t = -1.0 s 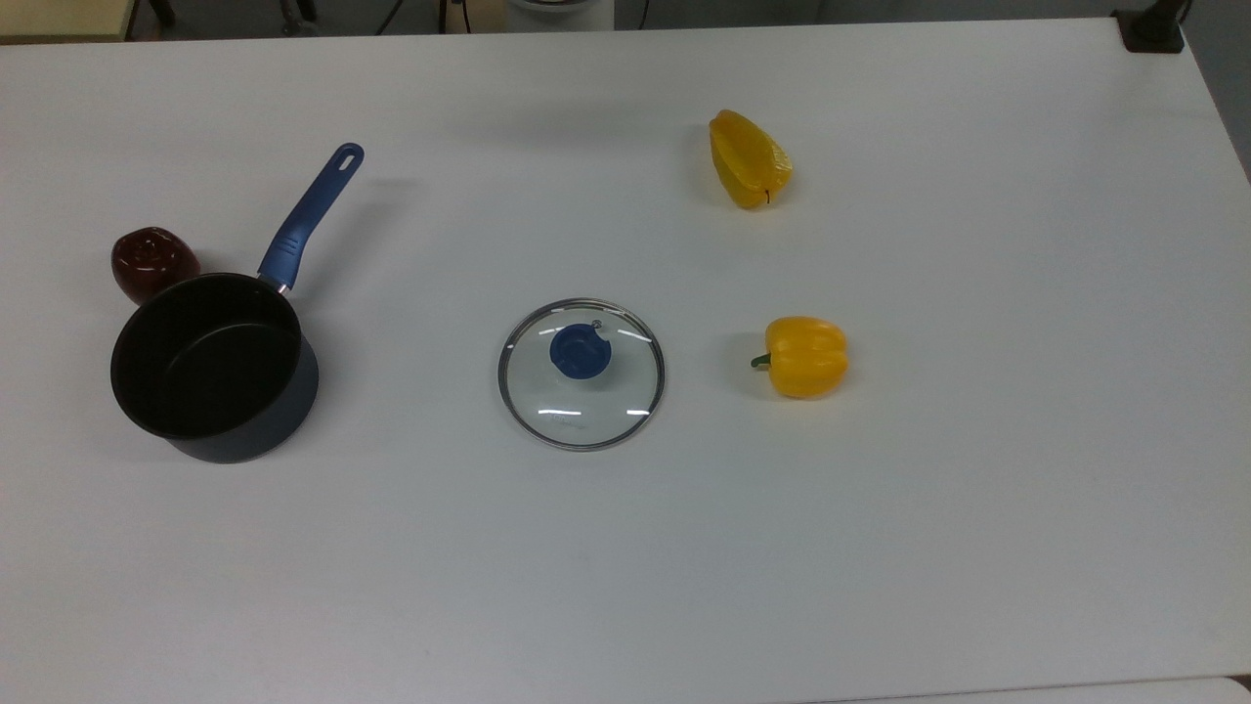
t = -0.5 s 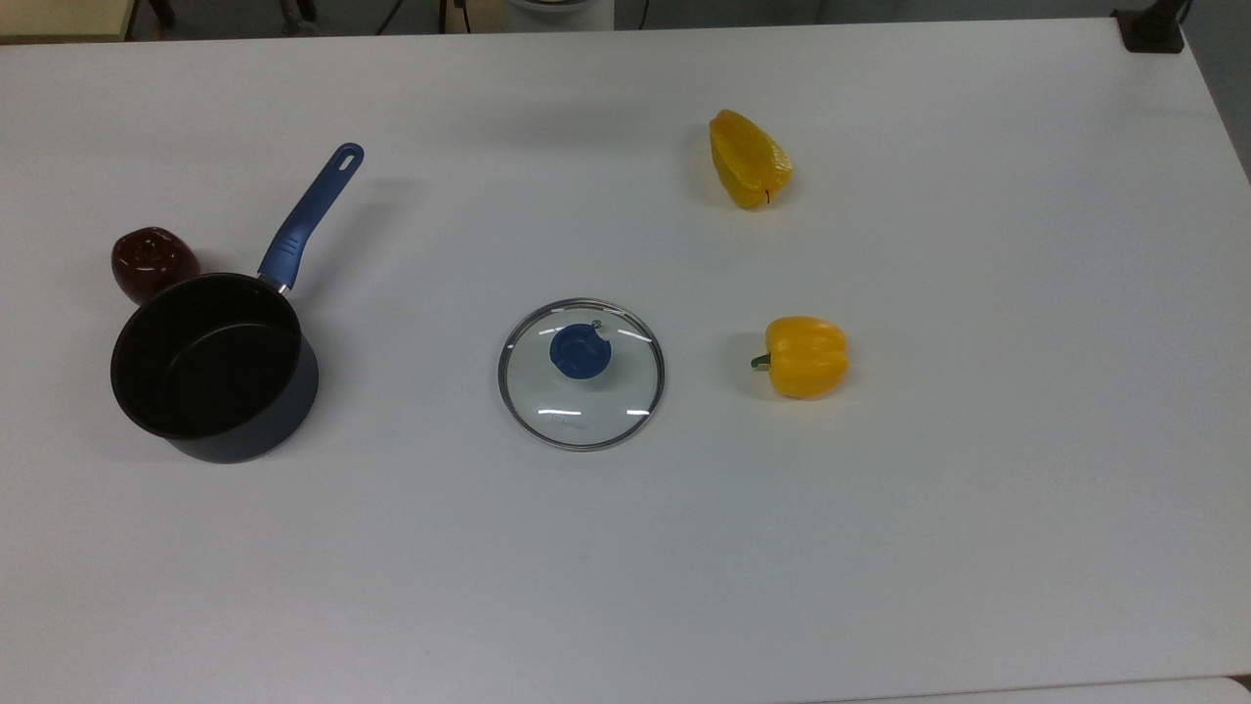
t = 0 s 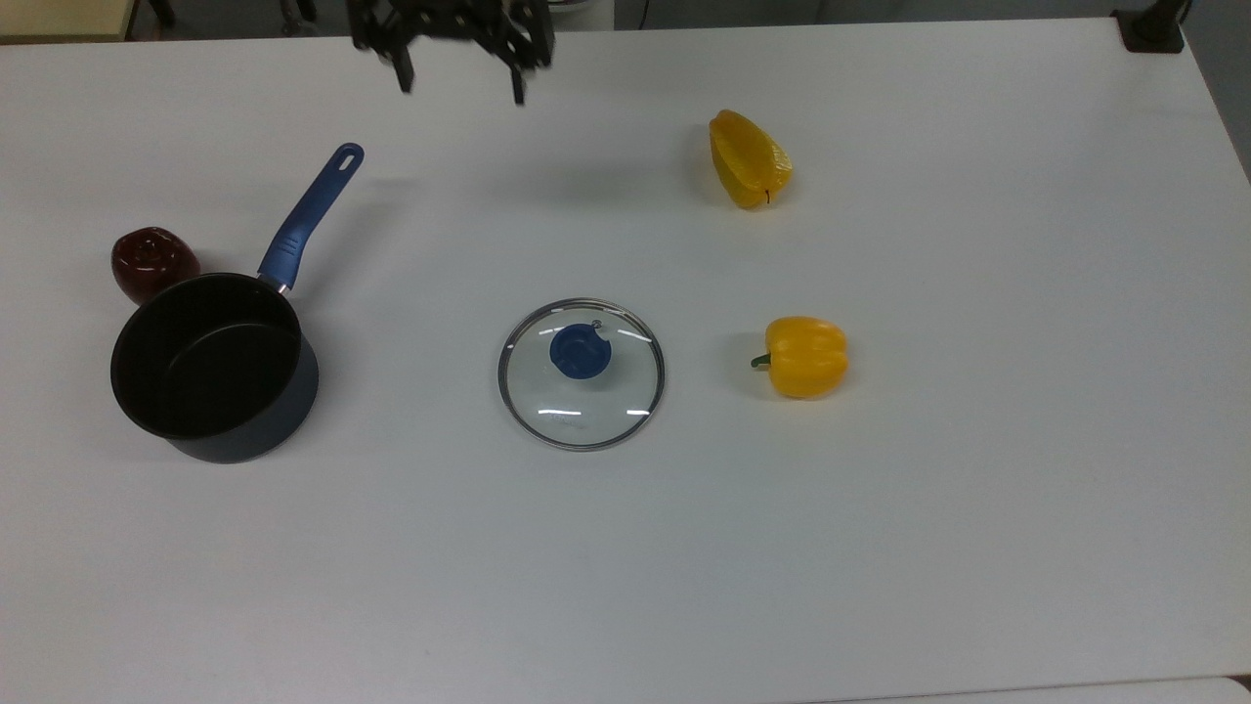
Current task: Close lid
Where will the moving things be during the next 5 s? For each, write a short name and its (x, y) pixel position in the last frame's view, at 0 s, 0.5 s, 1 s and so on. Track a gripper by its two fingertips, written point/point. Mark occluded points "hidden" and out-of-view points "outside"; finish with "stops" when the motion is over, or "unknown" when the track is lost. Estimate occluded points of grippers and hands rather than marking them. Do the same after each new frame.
glass lid with blue knob: (581, 374) (581, 374) (581, 374) (583, 375) (580, 375) (519, 353) (370, 316) (235, 313) (177, 330) (187, 344) (203, 352)
black two-finger gripper: (407, 90)/(520, 104) (492, 235)/(594, 248) (538, 316)/(630, 339) (549, 345)/(630, 369) (547, 347)/(610, 367) (484, 319)/(549, 345) (327, 273)/(395, 306) (189, 267)/(254, 301) (131, 282)/(191, 312) (141, 298)/(201, 326) (154, 307)/(215, 334)

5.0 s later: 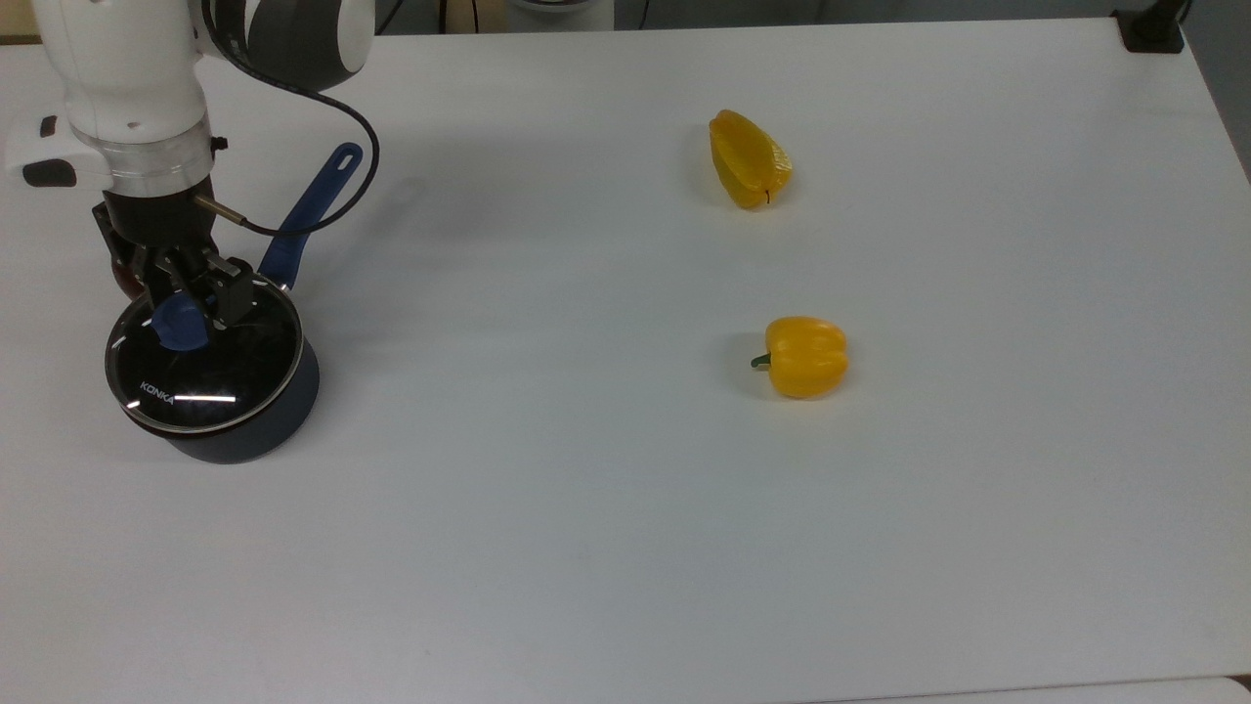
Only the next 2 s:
black two-finger gripper: (154, 307)/(215, 334) (153, 313)/(221, 338) (141, 292)/(238, 333) (275, 202)/(382, 240) (381, 114)/(495, 145)

